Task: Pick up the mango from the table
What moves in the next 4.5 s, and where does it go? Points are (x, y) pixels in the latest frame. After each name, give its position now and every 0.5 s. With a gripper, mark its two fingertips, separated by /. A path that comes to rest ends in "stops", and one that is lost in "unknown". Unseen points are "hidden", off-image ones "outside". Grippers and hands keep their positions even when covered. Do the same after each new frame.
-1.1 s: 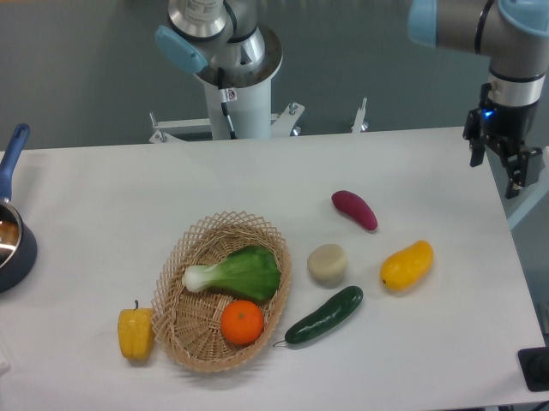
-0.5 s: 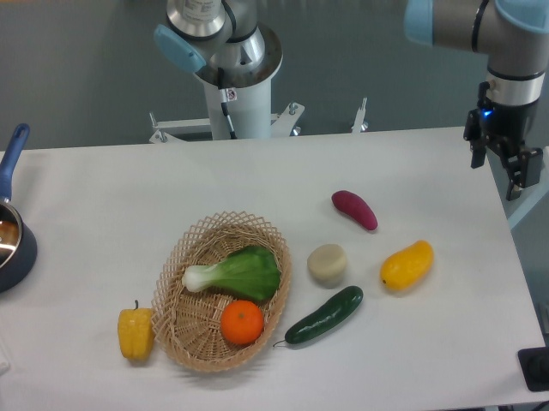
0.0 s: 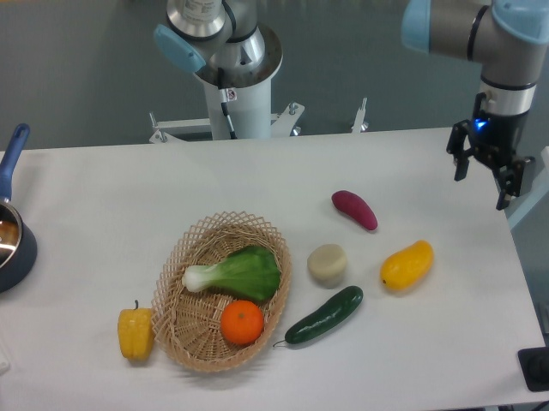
yellow mango: (407, 265) (407, 265) (407, 265) (407, 265) (407, 265) (407, 265) (408, 265) (416, 265) (402, 265) (383, 262)
gripper: (503, 206)/(464, 180) (473, 232)/(434, 204) (456, 255)/(416, 228) (443, 272)/(405, 245) (425, 282)/(390, 253) (419, 276)/(386, 247) (417, 275)/(397, 258) (421, 270)/(415, 265) (412, 274)/(403, 270) (386, 263)/(376, 259)

